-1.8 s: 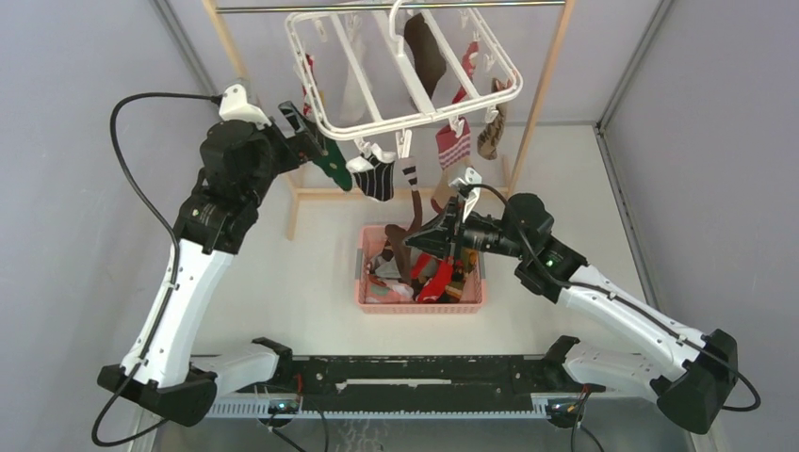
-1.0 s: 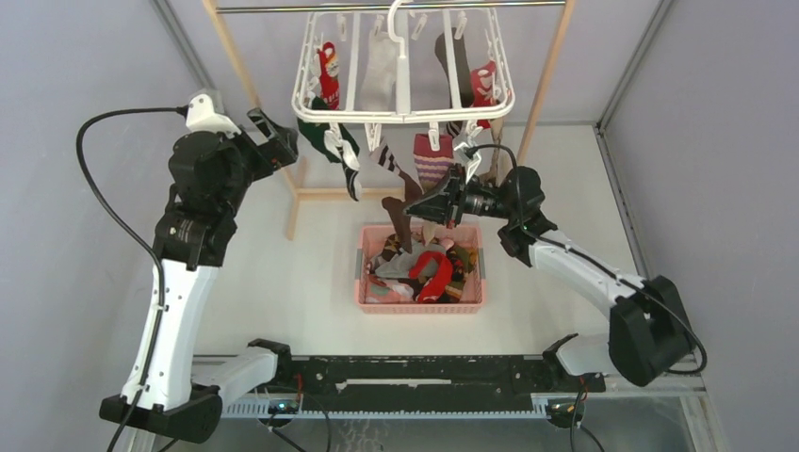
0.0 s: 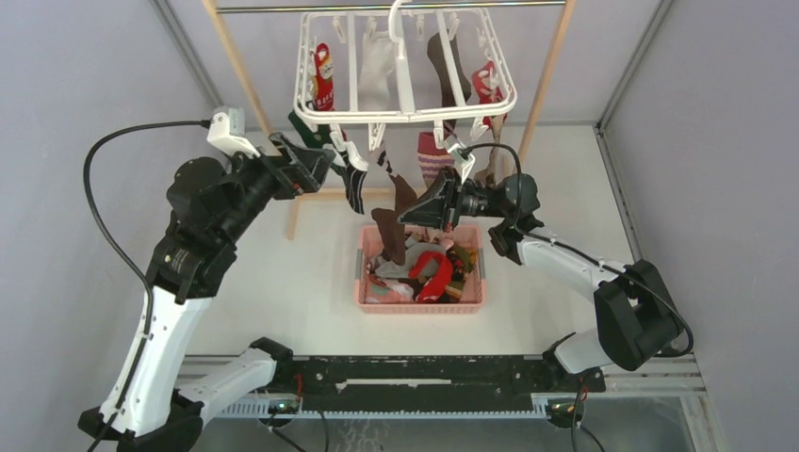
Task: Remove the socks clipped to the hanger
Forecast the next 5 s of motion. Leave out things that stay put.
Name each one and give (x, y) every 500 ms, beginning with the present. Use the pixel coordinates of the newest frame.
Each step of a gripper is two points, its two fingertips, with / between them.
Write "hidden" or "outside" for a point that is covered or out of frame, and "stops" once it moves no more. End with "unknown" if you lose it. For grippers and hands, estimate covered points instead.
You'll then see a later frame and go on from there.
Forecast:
brown sock with striped cuff: (393, 214) (391, 218) (385, 223) (377, 228) (348, 230) (338, 236) (340, 240) (354, 246) (370, 251) (386, 256) (404, 254)
white clip hanger: (402, 60) (400, 62) (398, 65) (396, 68) (393, 66) (395, 63) (395, 61) (393, 64) (392, 67) stops
robot's left gripper: (299, 157)/(332, 152) (326, 158)/(357, 156) (334, 163)/(364, 163) (334, 158)/(363, 158) (327, 157)/(356, 156) (324, 156)/(354, 155) (323, 151)/(354, 148) (343, 150)/(369, 148) (341, 150)/(367, 150) (337, 155)/(363, 155) (344, 174)/(368, 174)
robot's right gripper: (396, 216)/(396, 216) (391, 223)/(391, 223) (384, 227)/(384, 227) (367, 232)/(367, 232) (335, 234)/(335, 234) (328, 248)/(328, 248) (336, 256)/(336, 256) (340, 263)/(340, 263) (353, 266)/(353, 266) (385, 250)/(385, 250) (406, 238)/(406, 238)

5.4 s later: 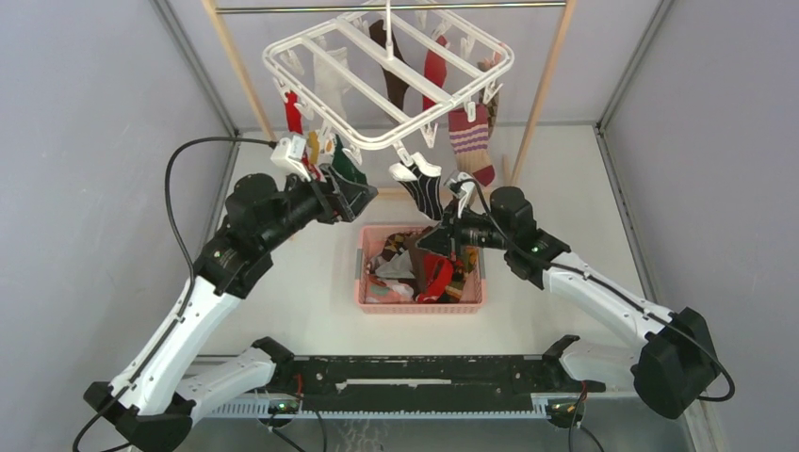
brown sock with striped cuff: (418, 253) (423, 265) (423, 266) (424, 267) (424, 267) (424, 268) (423, 271) (420, 263) (422, 263) (426, 259) (428, 258)
robot's left gripper: (351, 189)/(375, 189) (359, 202)/(383, 203) (364, 220)/(388, 222) (368, 236)/(393, 237) (370, 239)/(395, 240) (363, 238)/(392, 238) (345, 235)/(377, 233) (335, 233)/(367, 230) (319, 231)/(351, 226) (297, 222)/(332, 215) (258, 201)/(297, 188)
robot's right gripper: (417, 242)/(417, 242) (430, 253)/(430, 253) (437, 259)/(437, 259) (445, 262)/(445, 262) (446, 264)/(454, 262) (433, 262)/(447, 254) (424, 281)/(434, 274) (417, 274)/(429, 269) (404, 277)/(431, 260) (436, 248)/(465, 230) (489, 202)/(525, 198)

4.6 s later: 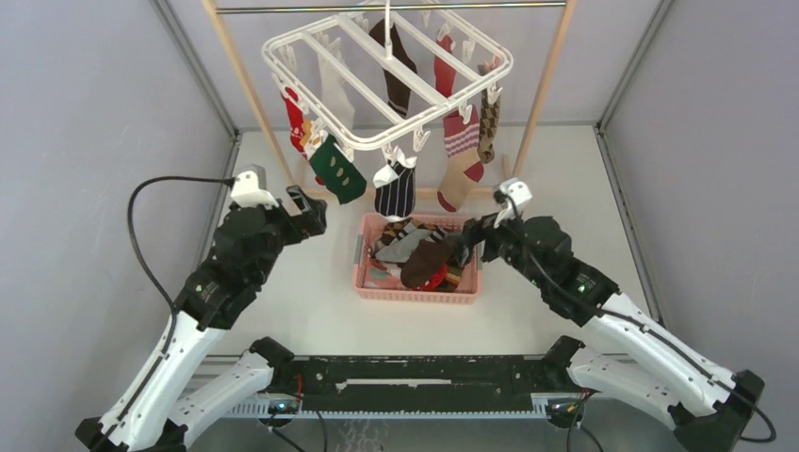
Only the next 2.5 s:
robot's left gripper: (287, 211)/(323, 202) (251, 205)/(289, 191) (236, 219)/(270, 204) (246, 220)/(278, 209) (250, 224)/(283, 215) (252, 223)/(285, 215)
robot's right gripper: (448, 234)/(481, 219) (493, 202)/(529, 197) (510, 214)/(546, 214) (530, 218)/(564, 224) (538, 217)/(571, 225) (522, 217)/(556, 219)

